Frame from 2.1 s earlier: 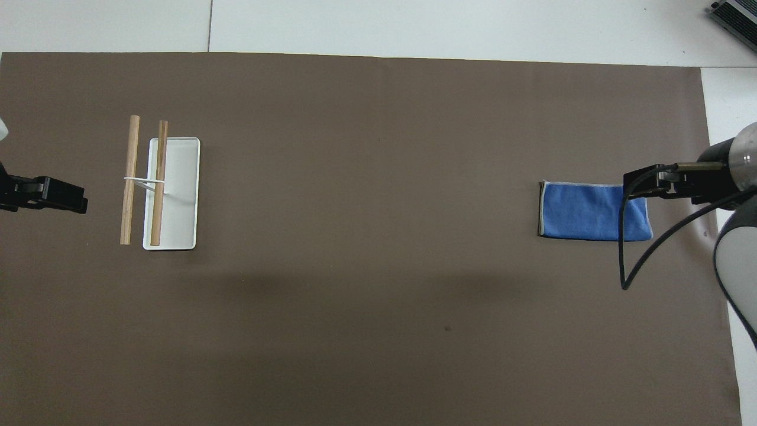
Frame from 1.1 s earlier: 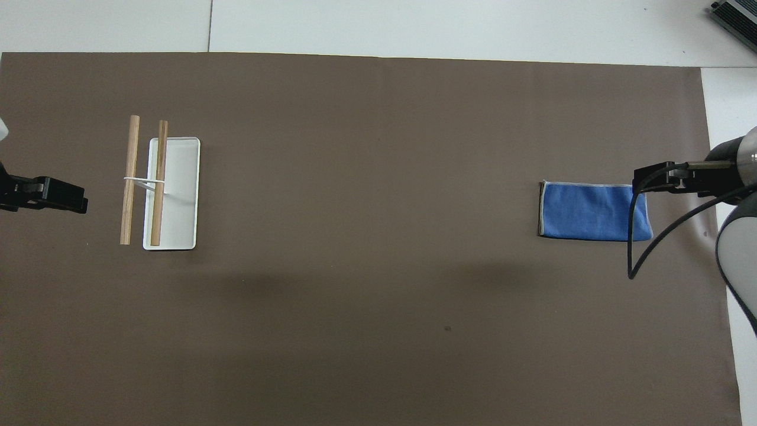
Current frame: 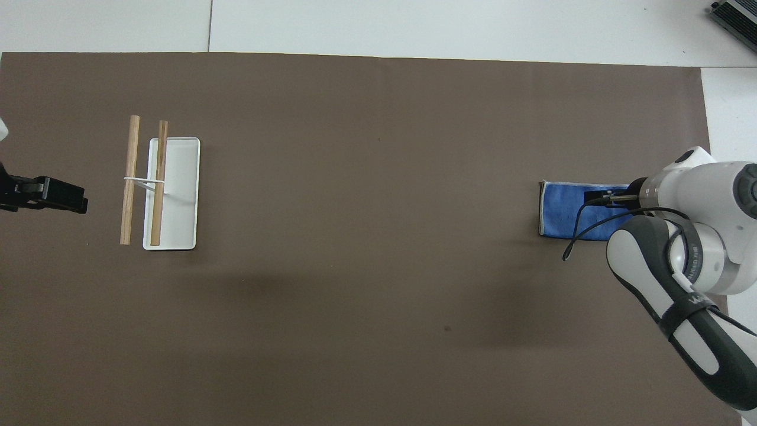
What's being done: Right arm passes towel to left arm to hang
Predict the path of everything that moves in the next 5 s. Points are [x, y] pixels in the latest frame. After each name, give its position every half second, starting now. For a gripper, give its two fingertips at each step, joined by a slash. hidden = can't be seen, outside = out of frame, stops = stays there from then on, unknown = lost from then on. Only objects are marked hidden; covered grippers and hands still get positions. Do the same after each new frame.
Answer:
blue towel: [595, 212] [595, 212] [595, 212] [596, 210] [580, 208] [531, 204] [460, 208] [402, 219] [379, 219] [362, 212] [360, 210]
robot's left gripper: [80, 205]/[16, 204] [80, 205]/[16, 204] [80, 205]/[16, 204] [80, 205]/[16, 204] [80, 205]/[16, 204] [80, 205]/[16, 204] [80, 205]/[16, 204] [80, 205]/[16, 204] [93, 206]/[29, 204] [200, 163]/[151, 192] [238, 154]/[217, 203]
robot's right gripper: [629, 201]/[587, 200] [620, 205]/[580, 204] [618, 212]/[578, 210] [603, 210]/[589, 209] [589, 208]/[584, 207] [546, 201]/[541, 200] [464, 203]/[459, 202] [407, 217]/[401, 217] [383, 219]/[377, 219] [367, 212]/[361, 211] [367, 208]/[361, 207]

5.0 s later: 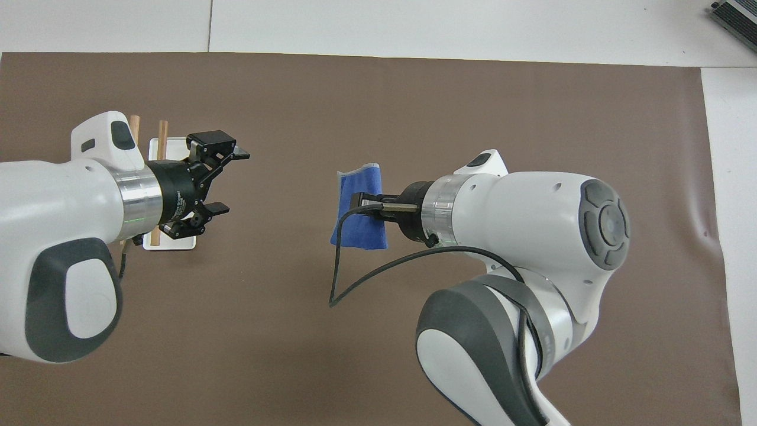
robot's left gripper: [241, 153]/[222, 203] [304, 171]/[291, 219] [324, 180]/[313, 229] [339, 191]/[331, 242] [341, 192]/[335, 242] [342, 174]/[341, 226] [342, 177]/[341, 228] [347, 189]/[344, 223] [350, 203]/[348, 221] [347, 225]/[347, 226] [337, 217]/[336, 218]

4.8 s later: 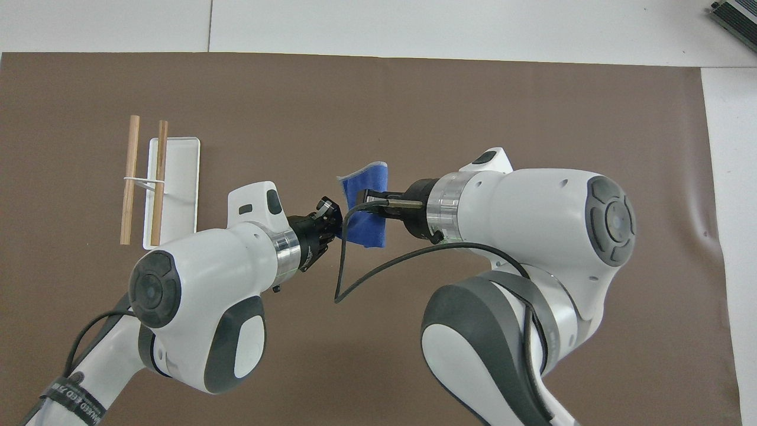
blue towel: [364, 205] [335, 221] [293, 184] [182, 179] [120, 176] [115, 176] [149, 168] [174, 158] [166, 153] [149, 149] [144, 150]
robot's left gripper: [343, 223]/[342, 224] [319, 195]/[318, 196] [254, 150]/[253, 151] [143, 146]/[142, 147] [48, 127]/[48, 128] [47, 124]/[46, 125] [107, 114]/[107, 115] [147, 106]/[146, 107] [108, 109]/[107, 109] [77, 112]/[76, 113] [55, 123]/[54, 124]
robot's right gripper: [372, 205]/[366, 204] [407, 207]/[367, 198] [506, 213]/[461, 199] [592, 195]/[541, 185] [639, 186]/[583, 177] [644, 183]/[587, 175] [662, 176]/[604, 169] [676, 172]/[615, 165] [697, 183]/[634, 173] [708, 192]/[644, 182] [702, 194]/[637, 184]

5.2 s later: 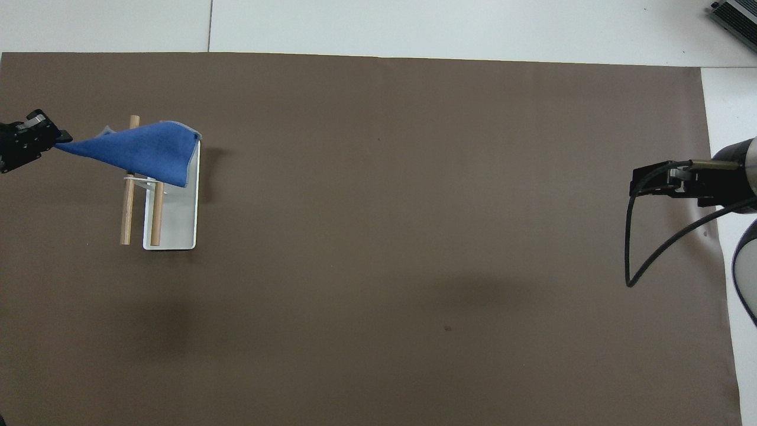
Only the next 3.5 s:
blue towel: [143, 151] [128, 170] [143, 177] stops
robot's left gripper: [64, 135]/[63, 136] [53, 160]/[52, 160] [67, 162]/[66, 162] [76, 173]/[75, 174] [86, 182]/[85, 183] [94, 178]/[72, 195] [37, 160]/[8, 182] [12, 152]/outside
robot's right gripper: [700, 199]/[636, 189] [705, 208]/[641, 197] [706, 216]/[641, 205] stops

